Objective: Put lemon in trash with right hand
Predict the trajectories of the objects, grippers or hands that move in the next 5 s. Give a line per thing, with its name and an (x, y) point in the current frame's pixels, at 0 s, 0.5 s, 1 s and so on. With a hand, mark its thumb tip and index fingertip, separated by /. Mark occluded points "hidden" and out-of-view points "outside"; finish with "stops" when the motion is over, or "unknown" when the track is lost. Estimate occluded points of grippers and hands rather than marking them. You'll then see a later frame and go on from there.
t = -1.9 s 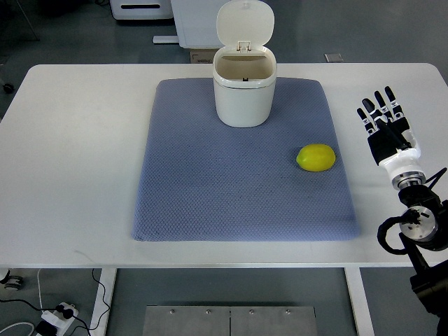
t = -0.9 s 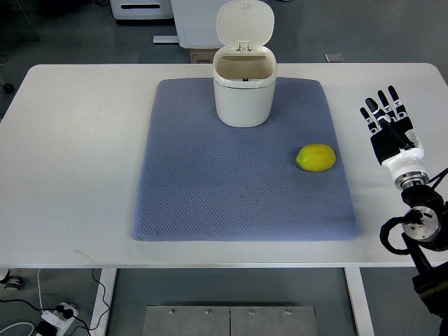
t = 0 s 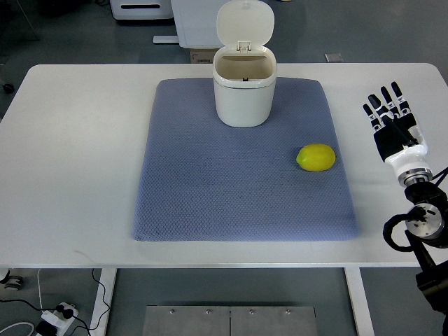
black and white robot hand: (370, 96)/(393, 83) (374, 97)/(398, 80) (361, 112)/(385, 80) (359, 112)/(378, 68) (363, 109)/(375, 64) (355, 131)/(352, 84) (356, 138)/(351, 90) (357, 143)/(343, 90) (346, 141)/(325, 86) (333, 140)/(306, 88) (333, 149)/(302, 99)

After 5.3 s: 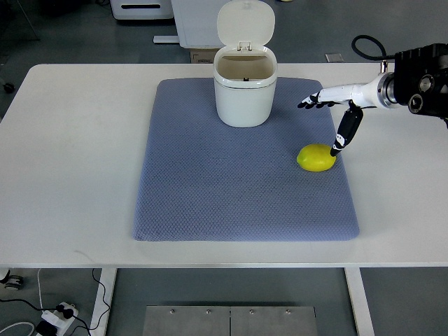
yellow lemon: (316, 158) (316, 158) (316, 158) (316, 157) (312, 155) (319, 132) (320, 77) (296, 33) (275, 34) (259, 42) (246, 51)
black and white robot hand: (333, 154)/(299, 106) (327, 168)/(292, 124) (322, 176)/(290, 132) (321, 172)/(296, 146) (314, 167)/(296, 149) (321, 144)/(304, 125) (321, 91)/(305, 68) (294, 48)/(283, 22) (271, 48)/(263, 22) (254, 55)/(249, 30) (240, 61)/(238, 37)

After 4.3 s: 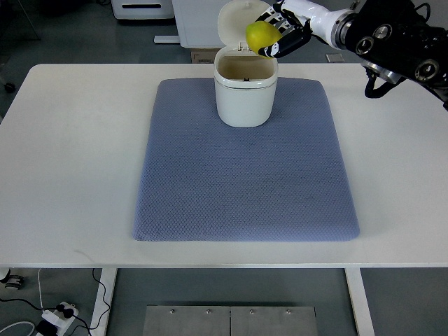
yellow lemon: (265, 39) (251, 47) (245, 53) (247, 55) hidden hidden hidden hidden hidden hidden hidden
black and white robot hand: (260, 52)/(253, 27) (246, 58)/(243, 34) (238, 63)/(238, 39) (241, 65)/(241, 41) (242, 69)/(244, 39) (246, 72)/(245, 40) (273, 53)/(263, 40) (309, 45)/(314, 16) (331, 50)/(358, 6) (349, 50)/(382, 20) (355, 58)/(382, 41)

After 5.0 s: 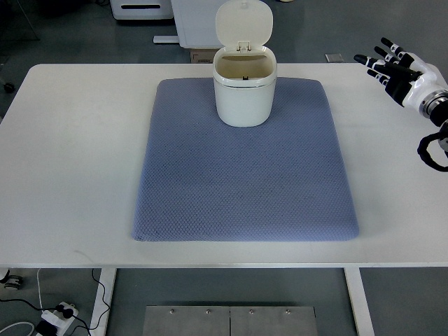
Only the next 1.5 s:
black and white robot hand: (355, 57)/(382, 40) (354, 73)/(380, 58) (353, 88)/(378, 77) (351, 103)/(375, 95)

